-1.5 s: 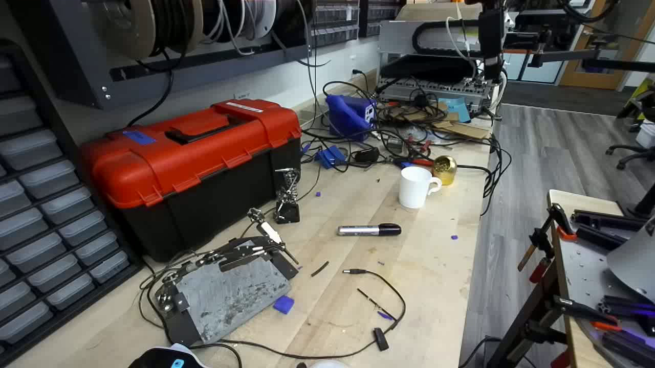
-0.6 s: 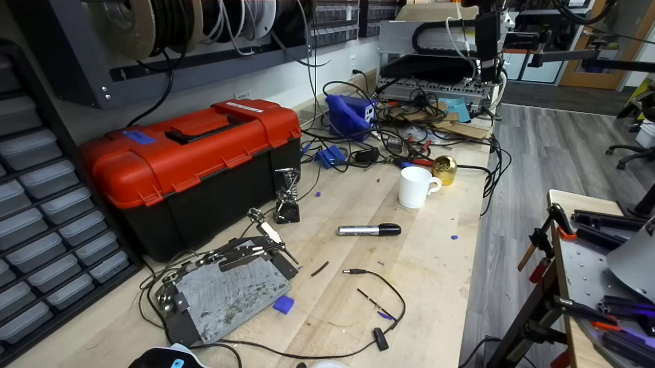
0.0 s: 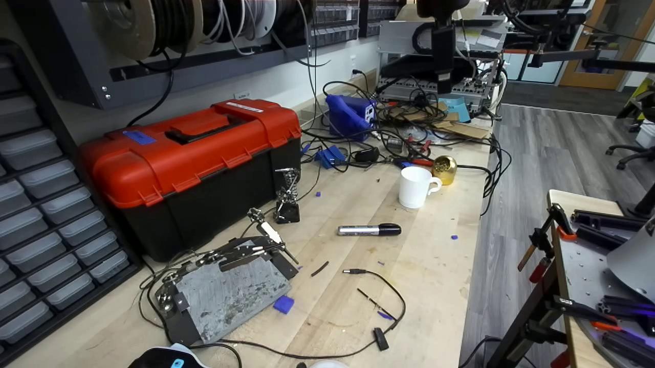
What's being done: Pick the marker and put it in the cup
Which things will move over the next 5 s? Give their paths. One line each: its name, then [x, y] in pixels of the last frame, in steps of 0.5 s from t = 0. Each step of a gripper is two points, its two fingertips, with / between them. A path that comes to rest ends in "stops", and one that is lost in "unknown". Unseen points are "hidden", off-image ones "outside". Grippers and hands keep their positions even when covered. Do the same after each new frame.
black robot gripper: [444, 92]/[444, 83] [429, 99]/[430, 89] [413, 105]/[415, 95] [398, 113]/[400, 102] [374, 142]/[376, 126] [362, 170]/[363, 152] [356, 198]/[356, 177] [355, 222]/[354, 197] [358, 238]/[356, 212] [359, 244]/[357, 217] [358, 244]/[356, 218]

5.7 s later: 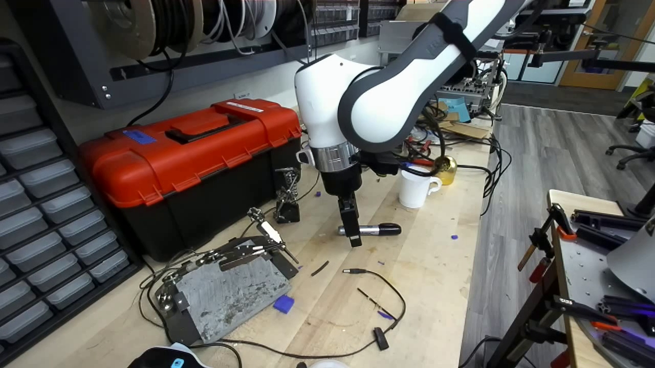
silver marker with black cap: [369, 230] [369, 230] [370, 233] [369, 214] [368, 191] [371, 173] [383, 164] [395, 157] [398, 151] [401, 146] [403, 145]
black robot gripper: [356, 245]/[355, 219] [355, 244]/[353, 222] [353, 241]/[352, 230] [351, 218]/[351, 209] [350, 192]/[349, 184] [353, 171]/[355, 164] [365, 160]/[368, 154] [376, 150]/[380, 144] [380, 143]/[384, 138] [384, 137]/[388, 132] [388, 134]/[392, 129]

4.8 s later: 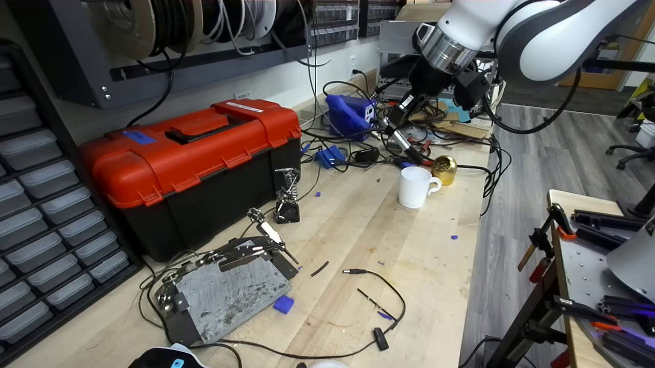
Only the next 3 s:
silver marker with black cap: [402, 143] [404, 147] [407, 150] [409, 152] [404, 153] [400, 157] [404, 165]
black robot gripper: [387, 133]/[391, 128] [390, 136]/[394, 131] [393, 138]/[397, 133] [396, 140]/[400, 136] [390, 142]/[395, 138] [386, 147]/[392, 143] [381, 153]/[394, 144]

